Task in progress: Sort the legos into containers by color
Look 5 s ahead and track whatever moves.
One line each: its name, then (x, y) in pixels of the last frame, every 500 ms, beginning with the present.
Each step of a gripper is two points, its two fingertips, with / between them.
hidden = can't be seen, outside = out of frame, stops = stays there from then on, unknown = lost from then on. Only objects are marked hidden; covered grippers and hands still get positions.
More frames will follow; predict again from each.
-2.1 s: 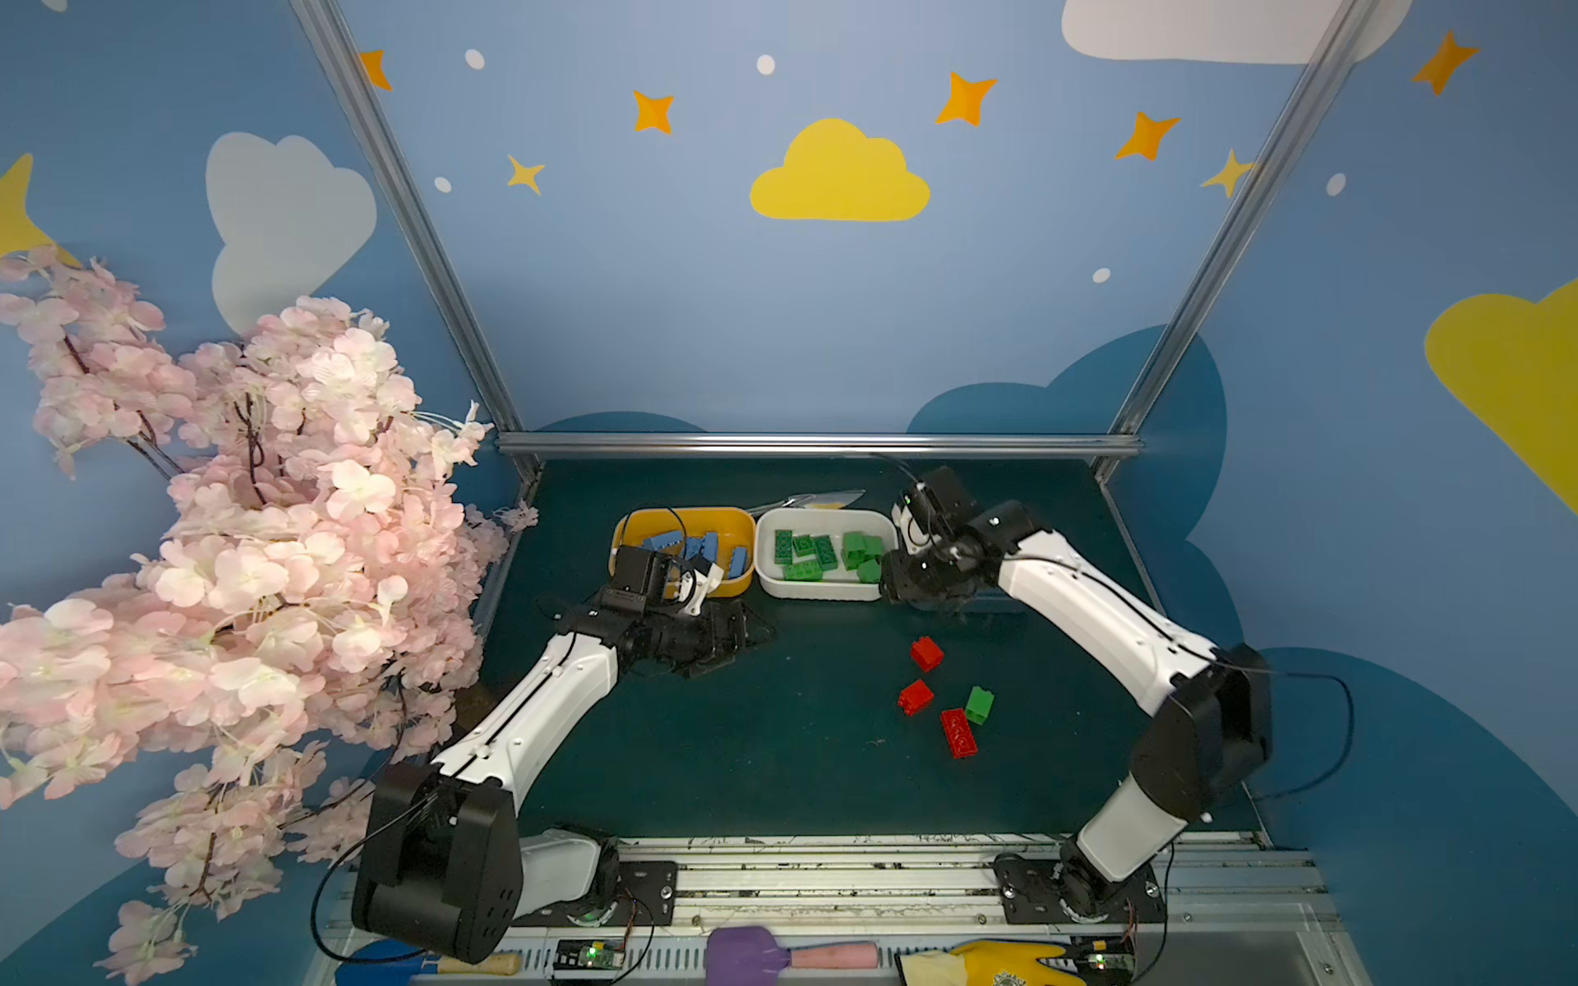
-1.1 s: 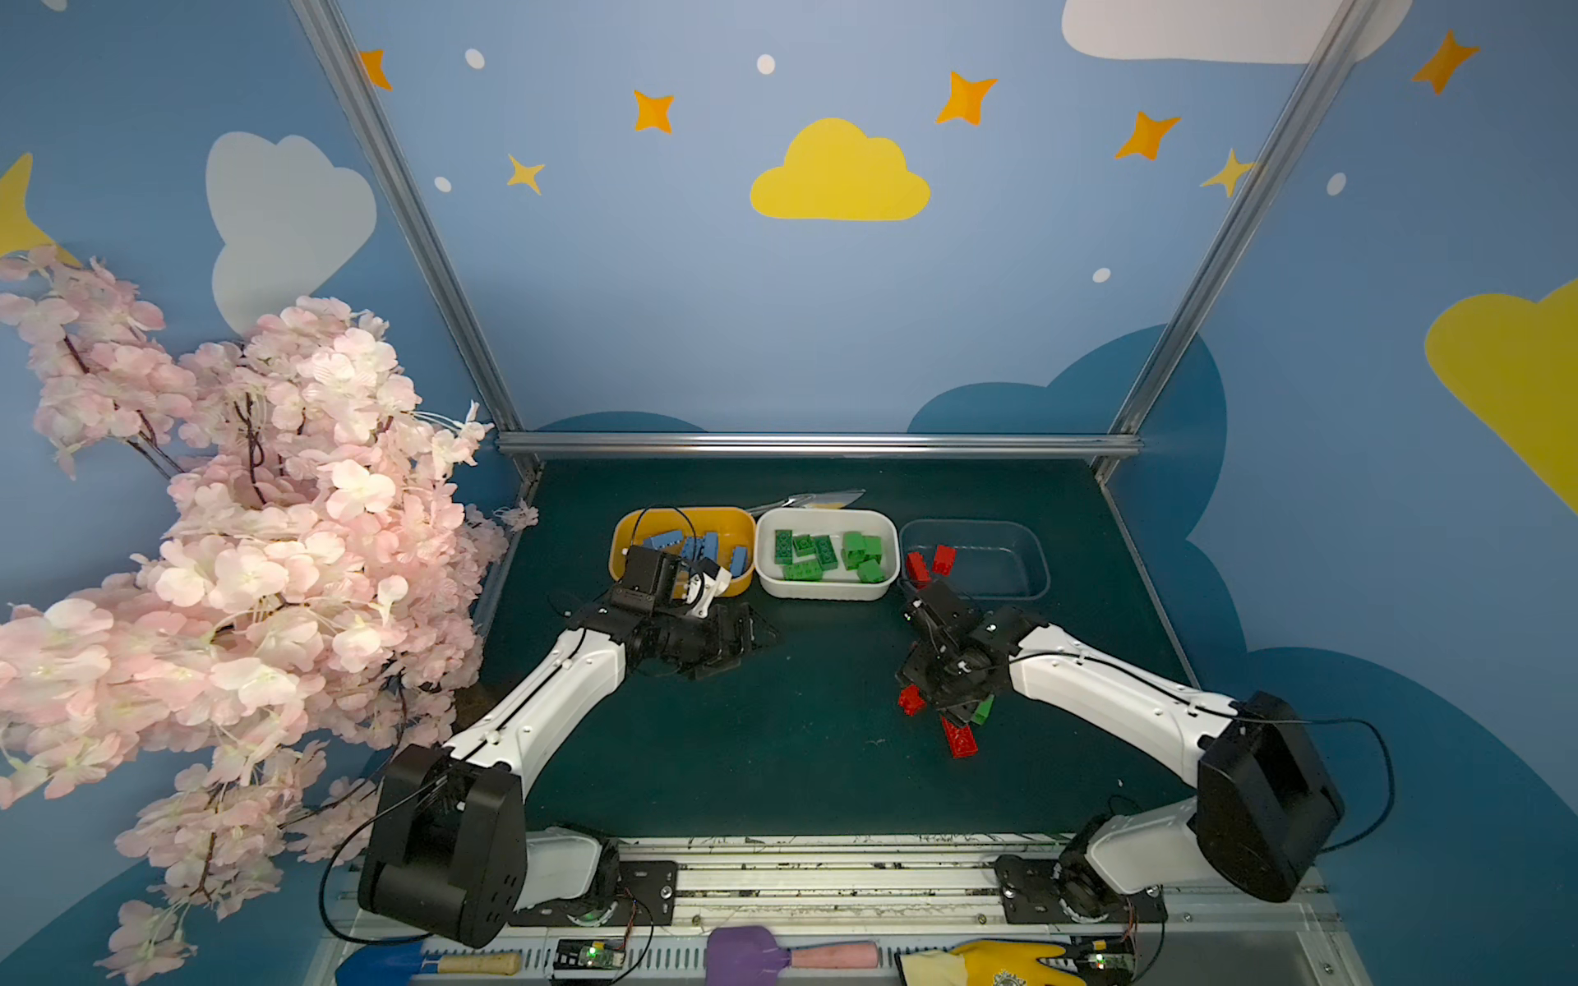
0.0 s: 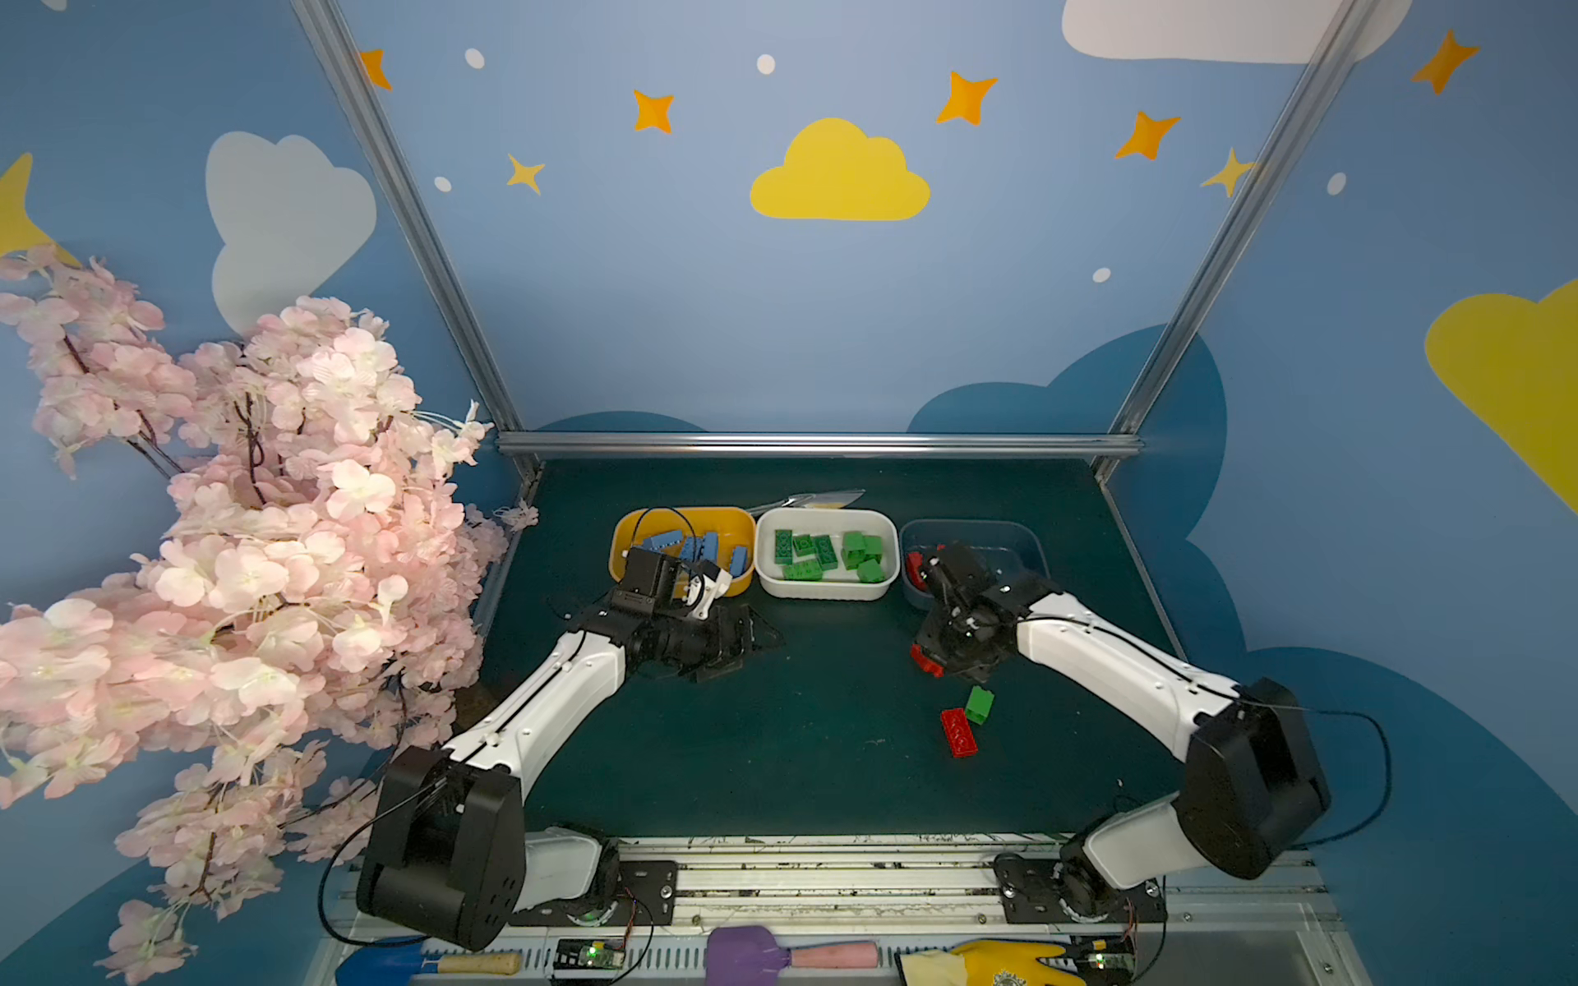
small red lego brick: (927, 653) (927, 653) (927, 653) (927, 653) (927, 653) (927, 653) (931, 653) (944, 631) (981, 566) (968, 560) (964, 564)
right gripper: (949, 670)/(930, 648) (976, 589)/(961, 571) (967, 566)/(945, 552) (959, 582)/(935, 569) (951, 606)/(926, 592) (939, 666)/(915, 653) (943, 655)/(919, 648) (954, 631)/(932, 626) (991, 563)/(969, 558) (979, 558)/(956, 553) (979, 587)/(953, 573)

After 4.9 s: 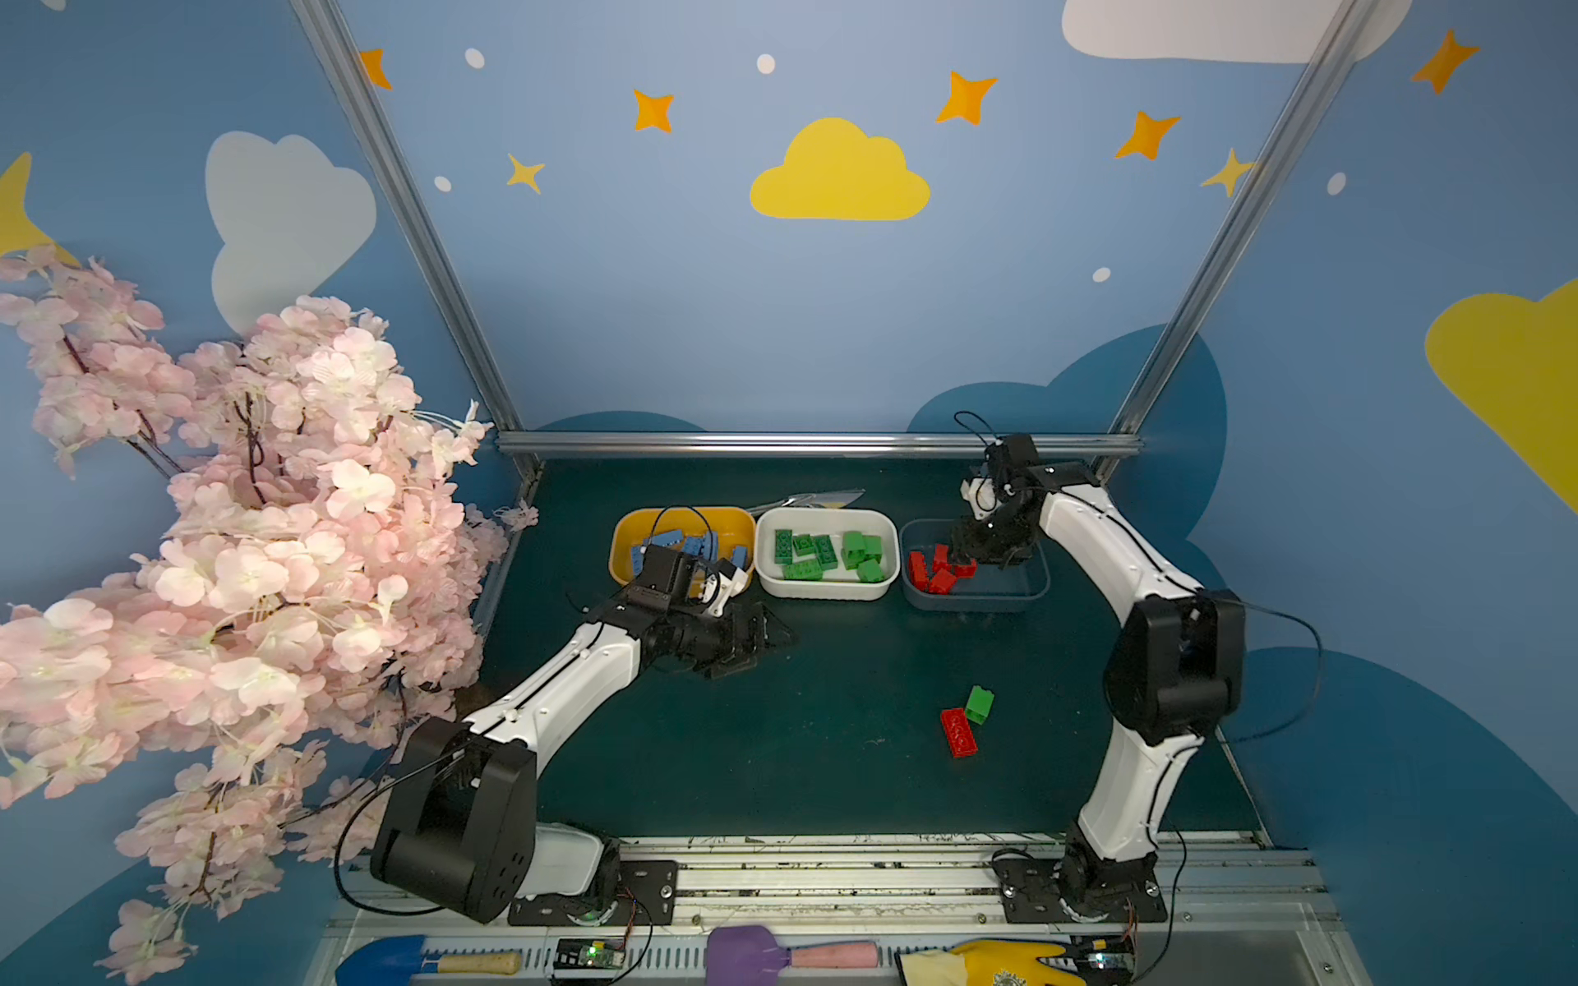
green lego brick: (979, 705) (979, 705) (979, 706) (970, 673) hidden hidden hidden hidden hidden (819, 557) (819, 557)
long red lego brick: (959, 732) (959, 732) (959, 732) (959, 732) (959, 732) (959, 732) (959, 732) (959, 732) (959, 732) (961, 725) (973, 670)
right gripper: (976, 567)/(952, 555) (988, 668)/(960, 649) (994, 714)/(965, 697) (985, 678)/(957, 667) (927, 602)/(905, 591) (864, 563)/(844, 551) (828, 564)/(804, 554) (875, 619)/(849, 611) (928, 678)/(900, 672) (976, 722)/(946, 718) (988, 668)/(960, 665)

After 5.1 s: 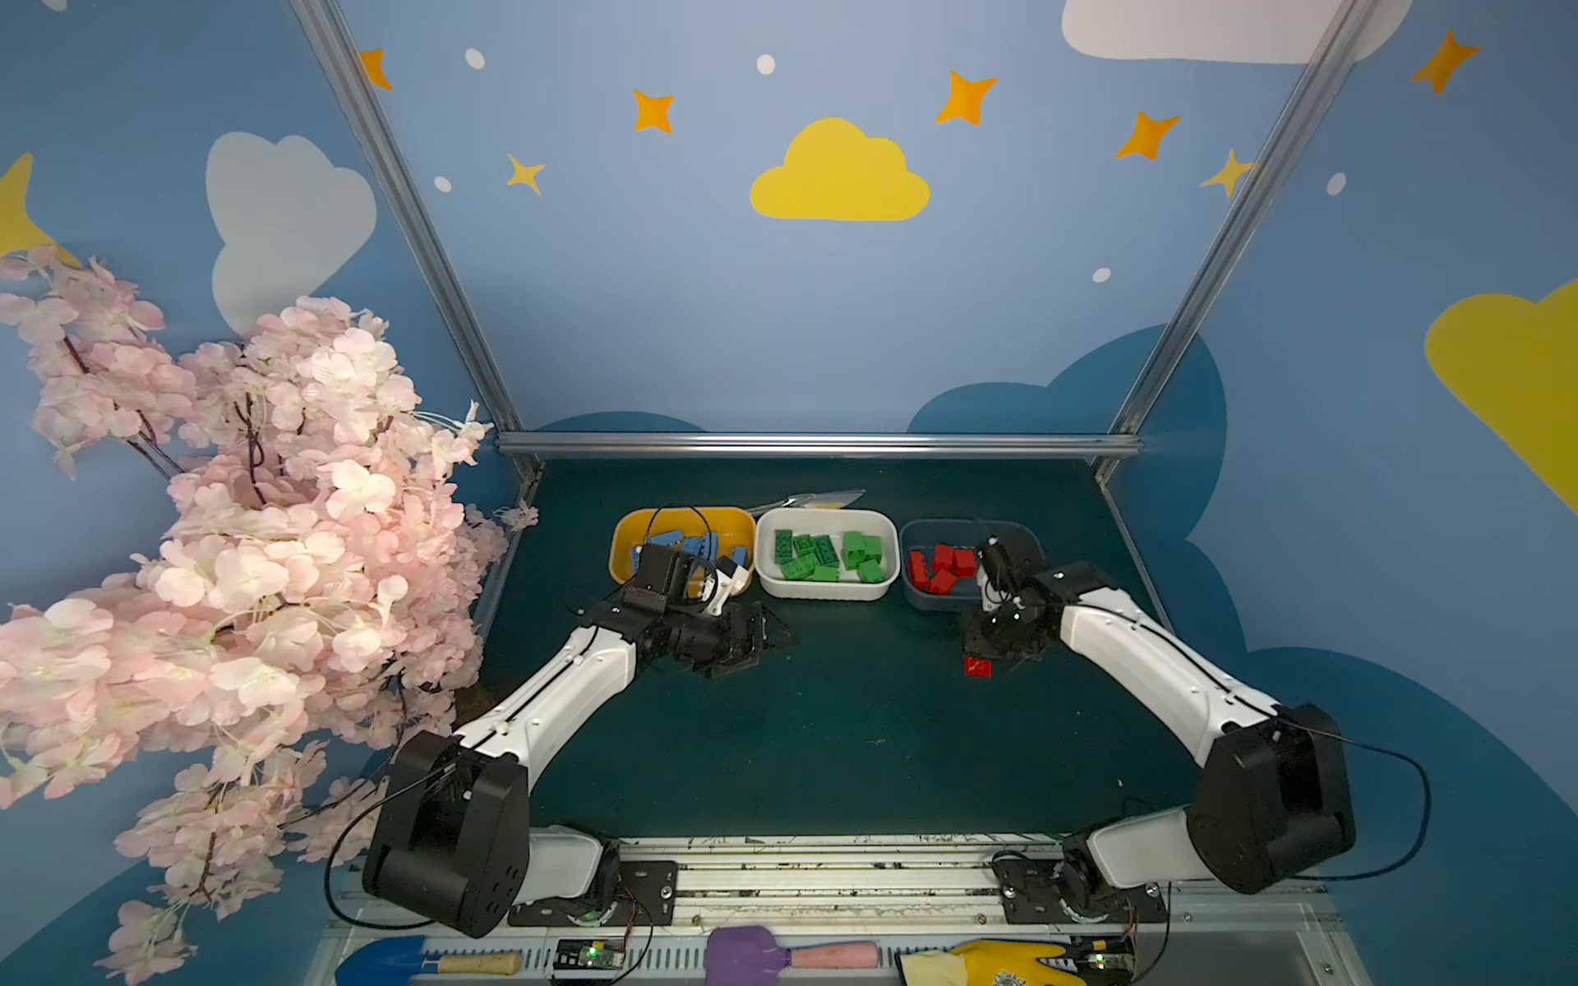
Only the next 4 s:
long red lego brick: (976, 656) (999, 572) stops
left gripper: (792, 643)/(792, 626) (786, 634)/(786, 616) (779, 634)/(779, 616) (734, 657)/(736, 634) (701, 666)/(704, 640) (683, 656)/(685, 631) (683, 648)/(685, 624) stops
right gripper: (991, 653)/(964, 651) (1011, 569)/(989, 564) (1003, 567)/(976, 560) (999, 602)/(988, 582) (998, 632)/(998, 605) stops

